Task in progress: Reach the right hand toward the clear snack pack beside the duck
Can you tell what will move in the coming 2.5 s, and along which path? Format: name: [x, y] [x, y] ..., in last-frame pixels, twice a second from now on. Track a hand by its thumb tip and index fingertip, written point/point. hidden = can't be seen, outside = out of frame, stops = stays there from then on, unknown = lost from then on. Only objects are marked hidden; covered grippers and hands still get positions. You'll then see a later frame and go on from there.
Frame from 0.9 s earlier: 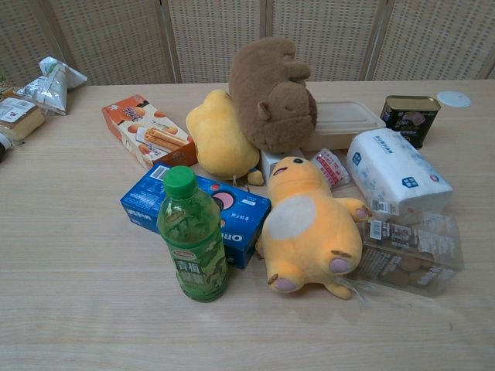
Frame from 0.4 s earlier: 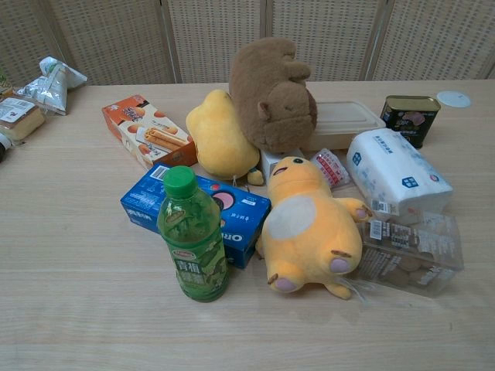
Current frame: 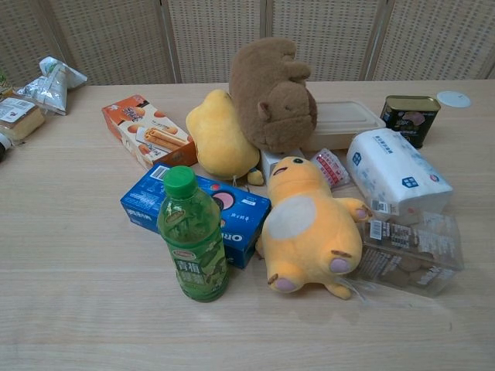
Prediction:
clear plastic snack pack: [408, 251] [408, 251] [406, 250] [405, 243] [407, 244] [408, 223]
white and blue tissue pack: [398, 175] [398, 175] [387, 170] [381, 161] stops
right robot hand: outside [493, 220]/[466, 149] [456, 270]/[422, 189] [435, 264]/[413, 187] [446, 277]/[413, 207] [448, 252]/[424, 184]

